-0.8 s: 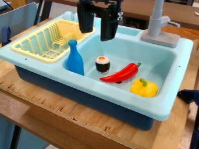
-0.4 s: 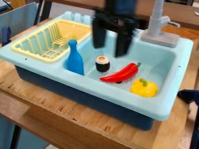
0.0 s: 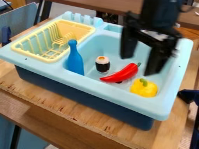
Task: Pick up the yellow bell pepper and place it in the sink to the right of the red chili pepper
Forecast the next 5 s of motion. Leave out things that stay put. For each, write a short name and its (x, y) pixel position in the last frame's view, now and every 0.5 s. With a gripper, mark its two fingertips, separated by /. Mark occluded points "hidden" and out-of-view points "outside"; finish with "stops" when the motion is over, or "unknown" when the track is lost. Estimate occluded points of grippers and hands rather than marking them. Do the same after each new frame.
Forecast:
yellow bell pepper: (143, 92) (143, 92) (143, 92) (143, 92) (143, 92) (143, 92) (145, 68) (147, 63) (153, 66) (157, 66) (158, 66)
robot gripper: (127, 57)/(151, 74) (121, 66)/(144, 83) (117, 71)/(139, 87) (126, 73)/(146, 89) (138, 79)/(147, 86) (140, 81)/(145, 86) (141, 56)/(145, 59) (144, 50)/(148, 53) (151, 53)/(154, 55) (151, 53)/(158, 57) (149, 52)/(158, 58)

